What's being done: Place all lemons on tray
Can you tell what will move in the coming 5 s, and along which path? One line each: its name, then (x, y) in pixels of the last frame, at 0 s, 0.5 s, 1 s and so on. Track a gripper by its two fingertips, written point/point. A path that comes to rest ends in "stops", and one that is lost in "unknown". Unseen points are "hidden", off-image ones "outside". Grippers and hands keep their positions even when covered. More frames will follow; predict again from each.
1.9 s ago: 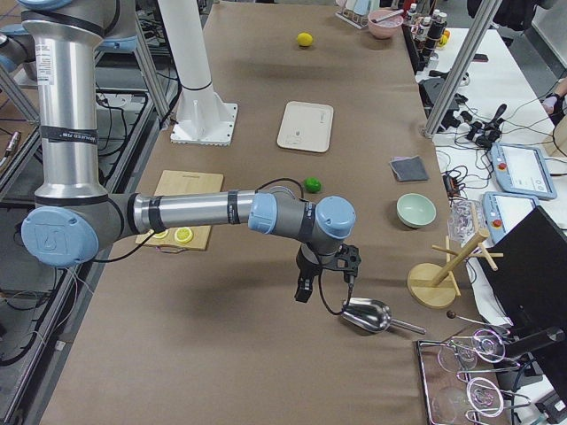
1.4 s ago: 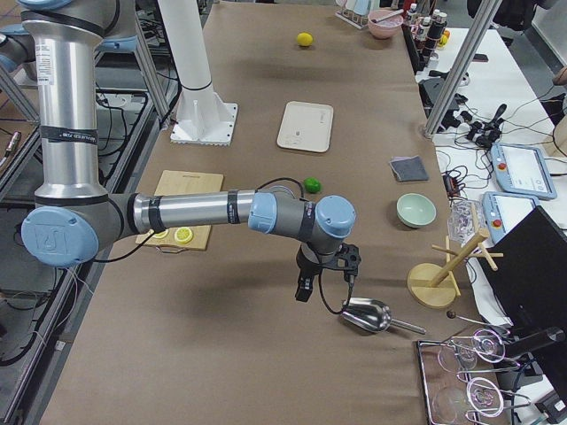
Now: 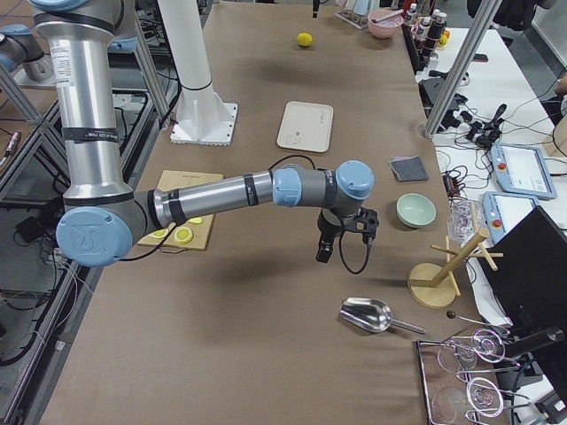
yellow lemon: (305, 40) (305, 40) (305, 40) (305, 40) (305, 41) (311, 41) (322, 40) (331, 39) (334, 38) (333, 34) (332, 31)
green lime: hidden hidden (312, 186) (312, 186) (312, 186) (312, 186) (312, 185) (311, 184) (311, 177) (312, 161) (313, 145)
left gripper: (322, 262)/(324, 249) (318, 232)/(321, 220) (315, 204)/(318, 193) (315, 196)/(317, 186) (315, 188)/(315, 179) (315, 192)/(316, 183) (315, 194)/(316, 184) (314, 193)/(315, 183) (313, 185)/(314, 176) (314, 170)/(315, 160) (315, 154)/(315, 144)
right gripper: (315, 18)/(315, 13) (312, 29)/(313, 24) (309, 39)/(310, 34) (309, 40)/(309, 35) (308, 42)/(308, 36) (315, 43)/(315, 38) (326, 43)/(327, 37) (335, 41)/(335, 36) (339, 39)/(339, 34) (338, 36)/(338, 31) (337, 33)/(337, 27)

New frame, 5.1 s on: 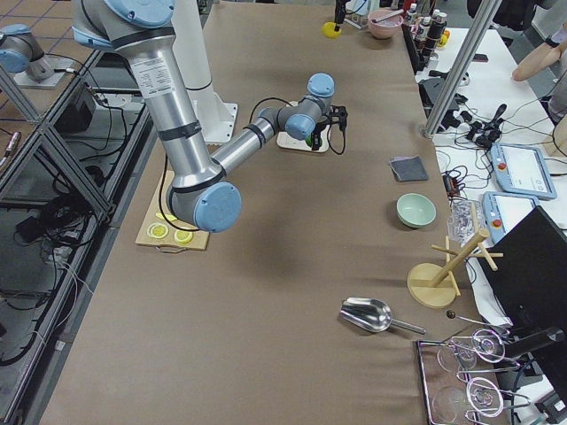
yellow lemon: (331, 30) (328, 26) (328, 37) (327, 49) (327, 61) (322, 82) (318, 99) (315, 107) stops
green lime: (313, 141) (308, 128) (309, 128) (311, 129) stops
left gripper: (315, 150)/(315, 140) (310, 136)/(310, 127) (313, 138)/(312, 128) (315, 142)/(315, 131) (318, 145)/(317, 134) (311, 164)/(310, 154) (304, 186)/(302, 175) (298, 209)/(295, 198) (294, 253)/(293, 240) (297, 278)/(296, 264) (297, 290)/(297, 276)
right gripper: (337, 32)/(337, 27) (333, 28)/(333, 22) (333, 39)/(333, 33) (333, 51)/(333, 45) (333, 63)/(332, 57) (328, 84)/(328, 78) (324, 101)/(323, 94) (322, 109)/(321, 102) (325, 103)/(321, 92) (323, 75)/(320, 66) (316, 50)/(315, 42)

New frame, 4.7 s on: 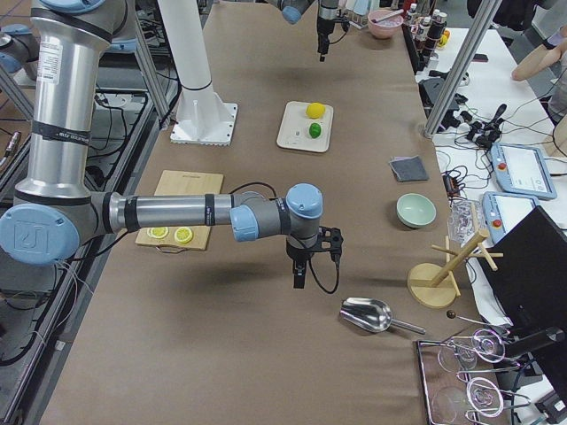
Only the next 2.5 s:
right gripper: (322, 62)/(320, 53) (311, 40)/(310, 33) (300, 19)/(300, 12) outside outside outside

